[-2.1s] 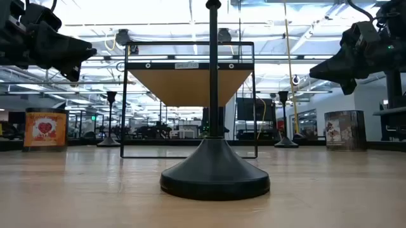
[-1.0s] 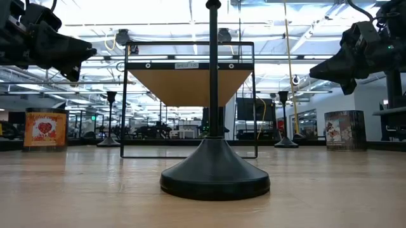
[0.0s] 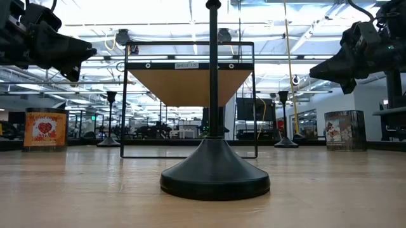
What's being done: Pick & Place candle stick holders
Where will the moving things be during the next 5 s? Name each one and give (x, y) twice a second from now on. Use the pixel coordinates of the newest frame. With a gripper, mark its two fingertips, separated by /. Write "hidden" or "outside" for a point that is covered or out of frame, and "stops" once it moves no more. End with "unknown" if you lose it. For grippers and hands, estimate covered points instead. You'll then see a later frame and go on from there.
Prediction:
robot's left gripper: (96, 53)/(91, 48) (96, 53)/(91, 48) (101, 42)/(98, 37) (101, 24)/(101, 19) (113, 16)/(115, 13) (126, 47)/(129, 46) (122, 63)/(125, 62) (125, 62)/(128, 60) (131, 55)/(134, 51) (134, 51)/(137, 47) (124, 59)/(128, 58)

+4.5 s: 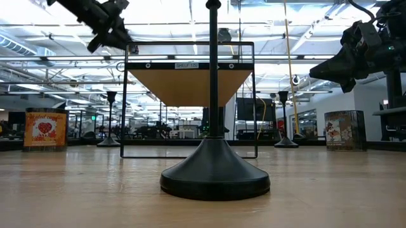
robot's left gripper: (134, 51)/(137, 47) (124, 59)/(128, 58) (112, 72)/(117, 72) (114, 75)/(118, 75) (106, 85)/(110, 86) (105, 85)/(112, 86) (102, 85)/(113, 86) (97, 95)/(108, 96) (107, 99)/(114, 99) (110, 106)/(111, 106) (111, 91)/(111, 90)

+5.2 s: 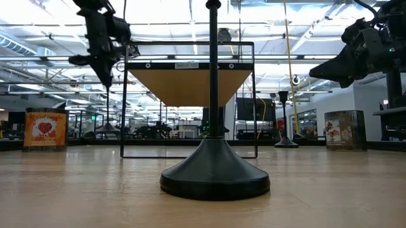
black candlestick holder: (108, 106) (117, 81) (149, 52) (174, 40) (180, 52) (175, 61) (173, 65) (183, 58) (213, 42) (220, 39) (222, 37)
robot's left gripper: (106, 85)/(106, 84) (106, 59)/(107, 59) (132, 29)/(133, 29) (161, 21)/(161, 20) (166, 34)/(166, 33) (166, 45)/(167, 45) (164, 46)/(165, 45) (172, 41)/(173, 41) (196, 19)/(196, 18) (198, 15)/(199, 14) (200, 12)/(200, 12)
robot's right gripper: (310, 73)/(309, 75) (310, 73)/(309, 75) (310, 73)/(309, 75) (309, 70)/(308, 72) (308, 62)/(307, 65) (308, 60)/(307, 62) (308, 60)/(307, 62) (305, 22)/(304, 24) (260, 15)/(261, 19) (223, 7)/(226, 13) (206, 12)/(210, 19)

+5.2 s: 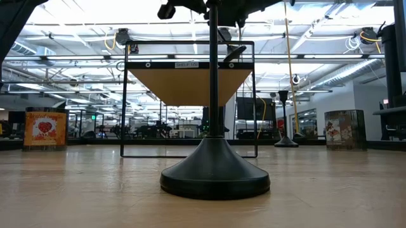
black candlestick holder: (223, 37) (228, 36) (228, 36) (228, 36) (229, 36) (228, 37) (217, 41) (209, 62) (210, 68) (210, 73) (211, 76)
robot's left gripper: (200, 12)/(201, 11) (205, 10)/(205, 9) (206, 12)/(206, 11) (206, 13)/(207, 11) (204, 19)/(208, 11) (187, 18)/(194, 5) (164, 28)/(171, 22) (162, 43)/(169, 37) (149, 46)/(157, 38) stops
robot's right gripper: (205, 16)/(208, 22) (204, 18)/(207, 22) (205, 19)/(206, 21) (205, 19)/(205, 20) (206, 20)/(206, 21) (208, 25)/(209, 26) (199, 20)/(199, 21) (197, 44)/(197, 44) (199, 53)/(200, 54) (200, 59)/(201, 60) (200, 63)/(201, 64)

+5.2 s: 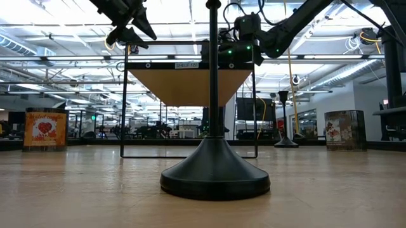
robot's left gripper: (149, 48)/(156, 39) (149, 48)/(156, 40) (149, 48)/(156, 40) (149, 48)/(156, 40) (149, 48)/(156, 40) (149, 48)/(156, 40) (149, 48)/(156, 40) (158, 49)/(164, 42) (156, 35)/(160, 25) (149, 10)/outside (140, 19)/(142, 5)
robot's right gripper: (199, 63)/(200, 63) (200, 62)/(201, 63) (201, 67)/(203, 67) (202, 66)/(205, 67) (203, 57)/(210, 60) (211, 38)/(219, 42) (229, 22)/(236, 27) (255, 34)/(262, 38) (268, 56)/(278, 60) (270, 77)/(281, 81) (279, 82)/(290, 85)

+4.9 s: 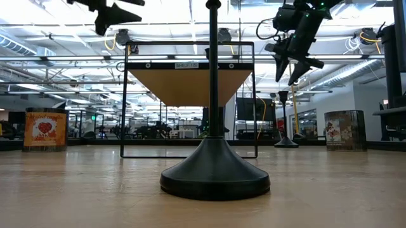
black candlestick holder: (285, 120) (285, 120) (285, 120) (283, 120) (283, 118) (283, 106) (276, 89) (258, 62) (234, 34) (214, 29) (202, 26)
robot's left gripper: (143, 19)/(145, 4) (137, 29)/(140, 15) (137, 30)/(139, 16) (135, 34)/(138, 21) (135, 35)/(138, 21) (139, 23)/(141, 8) (135, 26)/(140, 14) (140, 17)/(144, 4) (163, 7)/outside (188, 3)/outside outside
robot's right gripper: (276, 81)/(288, 85) (281, 85)/(293, 88) (279, 97)/(291, 99) (281, 100)/(286, 100) (286, 99)/(286, 99) (286, 77)/(286, 77) (284, 60)/(284, 60) (278, 41)/(278, 41) (259, 8)/(259, 8) outside outside

